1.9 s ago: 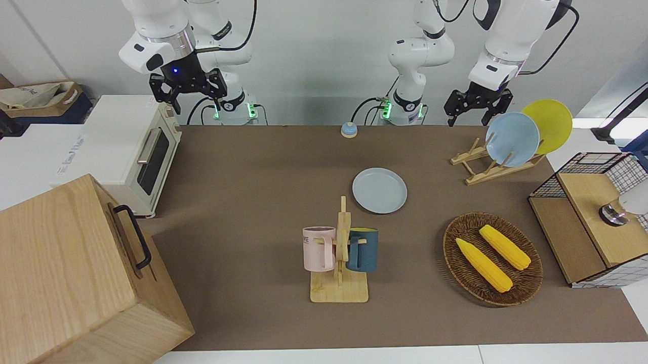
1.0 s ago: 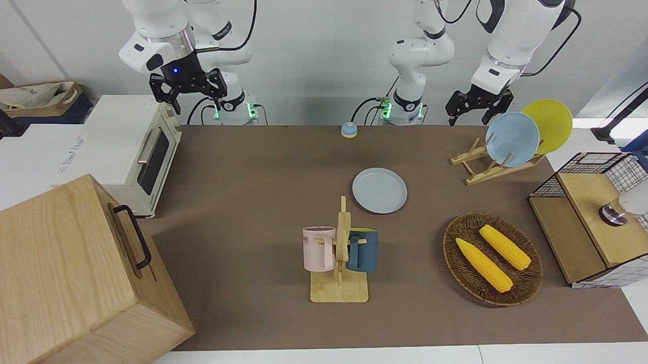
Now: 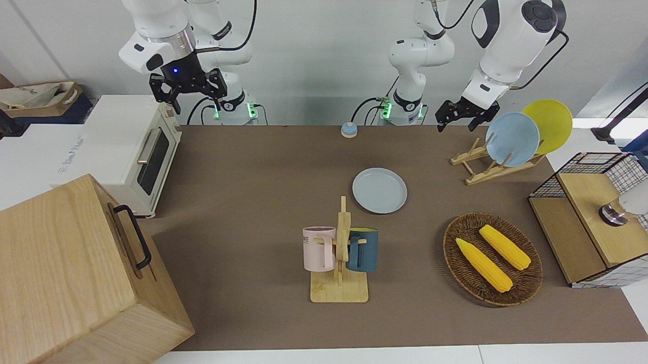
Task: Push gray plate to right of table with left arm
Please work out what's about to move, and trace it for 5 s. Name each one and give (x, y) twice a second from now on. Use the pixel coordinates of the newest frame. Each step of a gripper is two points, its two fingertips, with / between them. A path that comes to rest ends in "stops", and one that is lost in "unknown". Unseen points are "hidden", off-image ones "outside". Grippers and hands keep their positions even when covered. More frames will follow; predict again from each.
gray plate: (380, 190) (380, 190) (380, 190) (380, 190) (380, 190) (378, 191) (373, 192) (370, 193) (363, 192) (346, 188) (326, 182)
robot's left gripper: (441, 130)/(469, 129) (425, 150)/(452, 147) (401, 166)/(426, 163) (391, 179)/(415, 176) (387, 187)/(410, 184) (387, 191)/(407, 188) (396, 191)/(397, 191) (396, 191)/(396, 191) (387, 189)/(388, 189) (369, 184)/(370, 184) (348, 176)/(349, 175)

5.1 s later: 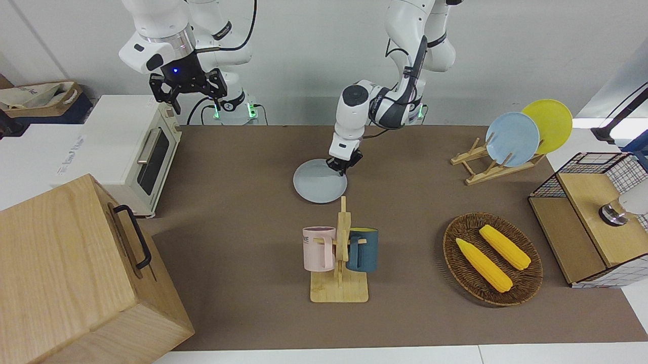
gray plate: (320, 181) (297, 182) (290, 182) stops
robot's left gripper: (341, 174)/(342, 174) (318, 173)/(319, 173) (311, 173)/(311, 173) (305, 176)/(315, 171) (300, 177)/(321, 166) (315, 175)/(337, 163) (345, 170)/(371, 159) (383, 162)/(412, 155) (428, 140)/(459, 134) (451, 129)/(483, 123) (457, 129)/(490, 127)

